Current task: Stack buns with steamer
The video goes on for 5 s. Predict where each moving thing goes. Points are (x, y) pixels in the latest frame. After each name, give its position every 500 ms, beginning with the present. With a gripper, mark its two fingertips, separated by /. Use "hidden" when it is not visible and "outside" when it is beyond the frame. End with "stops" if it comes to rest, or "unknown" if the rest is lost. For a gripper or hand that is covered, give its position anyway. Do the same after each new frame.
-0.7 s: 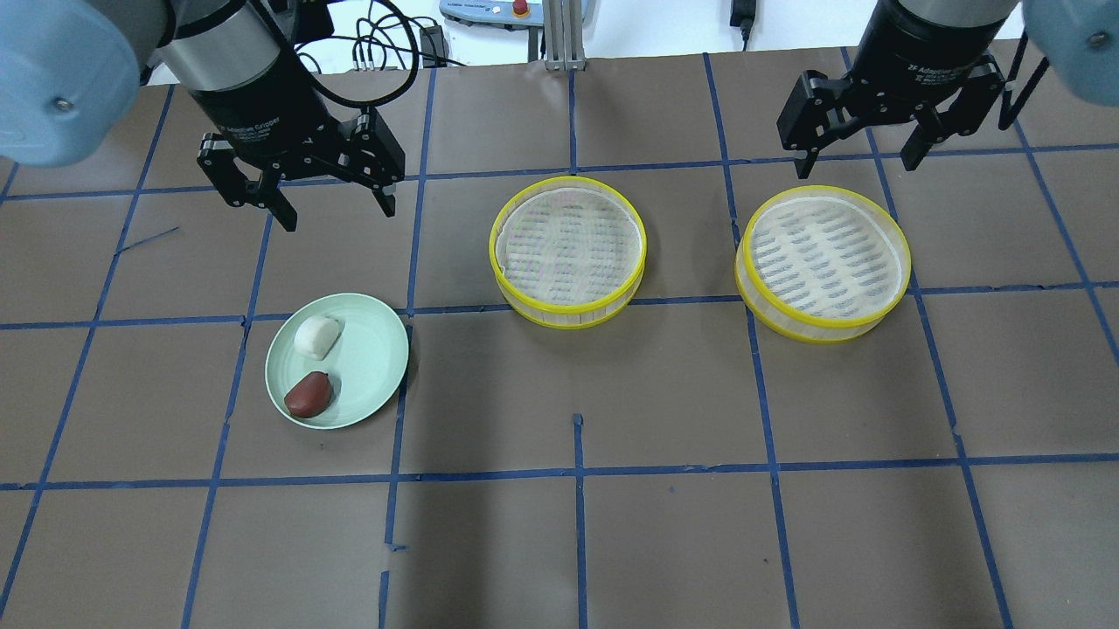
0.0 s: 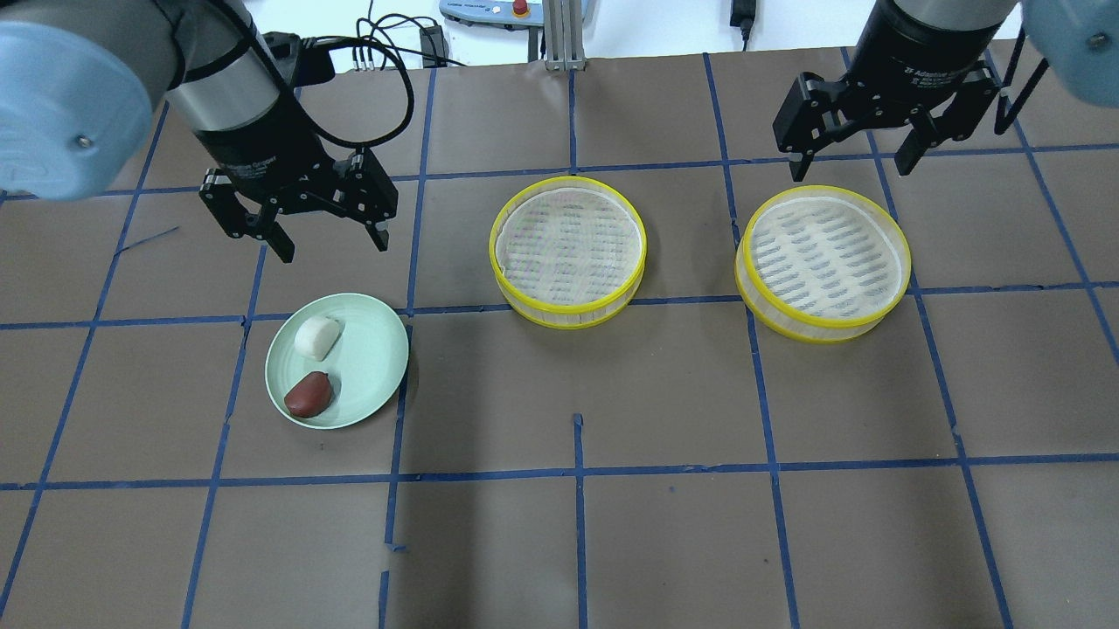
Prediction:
white bun: (316, 335) (316, 335) (314, 339) (312, 336) (311, 326) (310, 316) (419, 280) (528, 250) (532, 276) (539, 277) (547, 278)
brown bun: (308, 393) (308, 393) (300, 390) (294, 386) (292, 383) stops
pale green plate: (337, 360) (337, 360) (334, 361) (332, 365) (331, 374) (331, 383) stops
yellow-rimmed steamer basket: (823, 262) (823, 262) (823, 262) (823, 262) (823, 262) (823, 262) (823, 262) (824, 260) (825, 245) (749, 217) (673, 189)
robot's left gripper: (293, 282)/(373, 272) (269, 311)/(331, 316) (298, 316)/(342, 327) (319, 329)/(330, 332) (322, 326)/(323, 327) (321, 297)/(322, 297) (409, 238)/(410, 237) (514, 232)/(518, 229) (492, 246)/(533, 223) (345, 290)/(410, 292) (259, 351)/(319, 370)
robot's right gripper: (798, 179)/(894, 174) (852, 191)/(938, 185) (867, 199)/(935, 192) (877, 229)/(939, 224) (877, 233)/(938, 229) (876, 231)/(938, 227) (871, 246)/(928, 243) (880, 253)/(912, 251) (902, 234)/(907, 234) (886, 205)/(891, 205) (768, 191)/(774, 192)

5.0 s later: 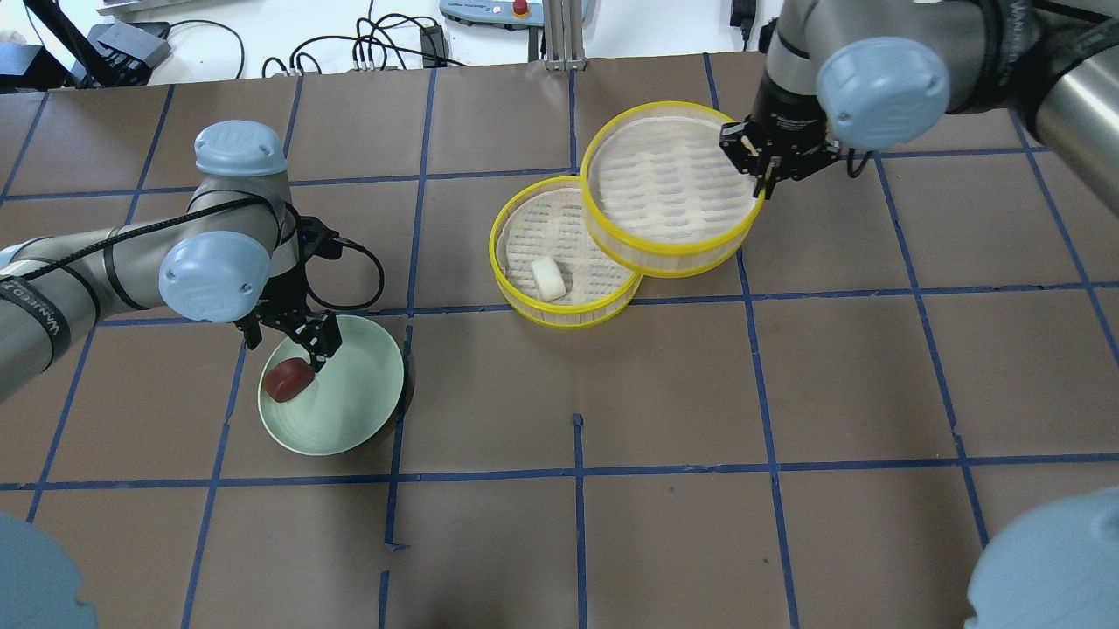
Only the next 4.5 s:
brown bun: (288, 379) (295, 382) (305, 376) (343, 338) (411, 273) (498, 201) (528, 197) (543, 232) (537, 256) (533, 269)
yellow-rimmed steamer basket: (673, 189) (607, 205) (572, 216) (566, 223) stops
robot's left gripper: (259, 351)/(319, 370) (260, 373)/(308, 392) (301, 375)/(309, 377) (345, 332)/(350, 332) (439, 239)/(443, 236) (510, 192)/(512, 188) (512, 211)/(533, 171) (504, 218)/(537, 155) (446, 227)/(497, 178) (338, 238)/(413, 216)
robot's right gripper: (768, 191)/(774, 192) (677, 221)/(683, 222) (648, 235)/(653, 236) (642, 245)/(647, 246) (642, 243)/(647, 244) (638, 247)/(653, 251) (637, 207)/(698, 223) (730, 164)/(809, 177) (782, 157)/(880, 157) (793, 179)/(895, 171)

